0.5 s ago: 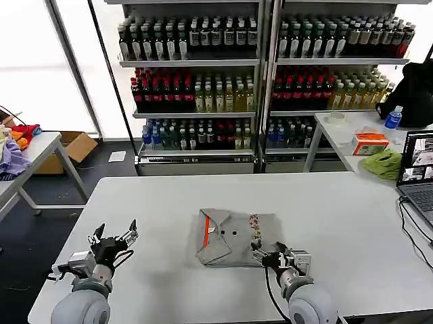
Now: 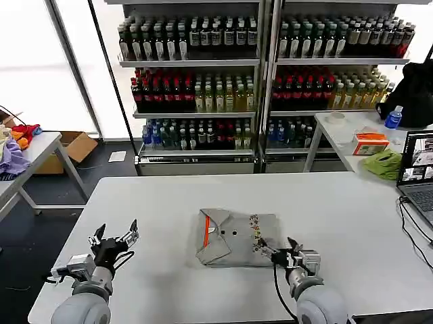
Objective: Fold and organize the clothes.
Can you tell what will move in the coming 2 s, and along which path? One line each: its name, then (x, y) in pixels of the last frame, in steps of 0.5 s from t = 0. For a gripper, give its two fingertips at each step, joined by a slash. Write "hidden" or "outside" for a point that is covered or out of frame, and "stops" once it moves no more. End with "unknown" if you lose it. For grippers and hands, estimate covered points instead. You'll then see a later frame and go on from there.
robot's left gripper: (109, 224)/(135, 220) (115, 215)/(140, 211) (112, 208)/(139, 206) (108, 208)/(135, 205) (107, 208)/(134, 206)
robot's right gripper: (259, 240)/(282, 239) (313, 216)/(340, 215) (338, 200)/(369, 200) (338, 197)/(368, 195) (334, 198)/(364, 196)

